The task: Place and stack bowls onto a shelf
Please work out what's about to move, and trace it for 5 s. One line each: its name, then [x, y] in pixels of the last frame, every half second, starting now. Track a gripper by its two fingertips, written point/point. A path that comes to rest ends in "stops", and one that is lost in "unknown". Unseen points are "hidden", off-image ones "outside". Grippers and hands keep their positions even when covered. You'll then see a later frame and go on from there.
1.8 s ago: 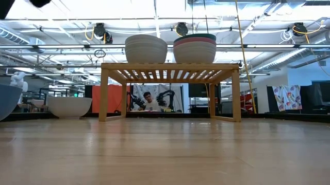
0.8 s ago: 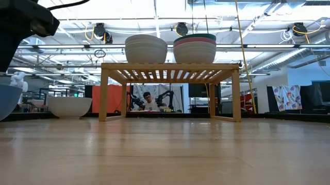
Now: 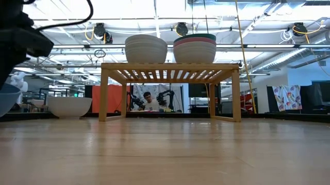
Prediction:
blue bowl: [1, 101] [2, 104] [1, 96] [27, 54] [65, 14] [116, 14] [133, 11] [140, 18] [143, 30] [142, 37] [138, 39]
stack of white ribbed bowls: [146, 49] [146, 49] [146, 49] [146, 49] [146, 49] [146, 49] [146, 49] [146, 49] [146, 49] [143, 49] [139, 50]
robot's left gripper: [13, 87]/[22, 87] [5, 97]/[12, 98] [9, 95]/[10, 95] [36, 28]/[37, 28] [106, 6]/[106, 6] outside [147, 1]/[147, 1] [146, 11]/[146, 11] [152, 25]/[152, 25] [148, 36]/[148, 36] [146, 38]/[146, 37]

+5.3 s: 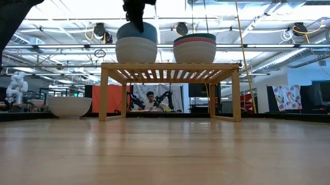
blue bowl: [137, 37] [137, 35] [137, 36] [136, 37] [136, 37] [137, 37] [137, 38] [137, 38] [137, 43] [137, 46] [137, 46]
robot's left gripper: [149, 29]/[150, 28] [150, 28]/[150, 27] [150, 28]/[150, 27] [150, 28]/[150, 27] [149, 28]/[150, 27] [147, 18]/[148, 16] [151, 10]/[152, 8] [150, 13]/[150, 12] [149, 30]/[149, 30] [156, 30]/[156, 30] outside

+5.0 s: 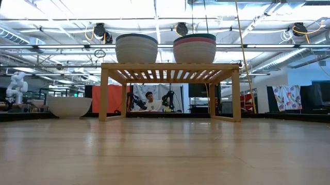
robot's left gripper: outside outside outside outside [118, 0]/outside [72, 29]/[72, 22] [4, 22]/outside outside outside outside outside

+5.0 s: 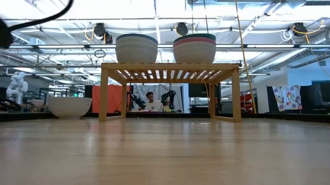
white ribbed bowl: hidden hidden hidden [130, 2] [131, 18] [132, 32] [133, 40] [141, 34] [141, 33] [142, 35] [139, 39]
robot's left gripper: outside outside outside outside [128, 22]/[128, 22] [125, 37]/[125, 37] [129, 42]/[130, 41] [136, 37]/[138, 35] [136, 37]/[138, 35] [136, 36]/[138, 35] [135, 34]/[138, 31]

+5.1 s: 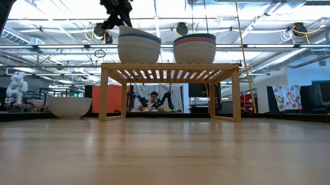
robot's left gripper: [136, 30]/[139, 27] [140, 14]/[142, 11] [136, 16]/[136, 16] [135, 22]/[135, 22] [132, 34]/[132, 34] [124, 19]/[124, 19] [109, 11]/[110, 10] [100, 33]/[103, 33] [88, 54]/[91, 54] [70, 68]/[75, 69] [64, 79]/[70, 81]

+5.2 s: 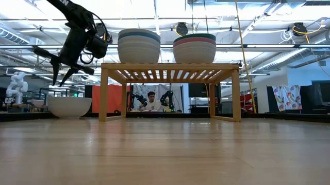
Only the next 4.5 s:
robot's left gripper: [66, 80]/[71, 81] [64, 81]/[69, 83] [68, 91]/[73, 92] [65, 93]/[71, 94] [69, 93]/[74, 94] [74, 91]/[79, 92] [74, 84]/[79, 85] [71, 82]/[77, 83] [75, 82]/[78, 82] [73, 86]/[73, 85]

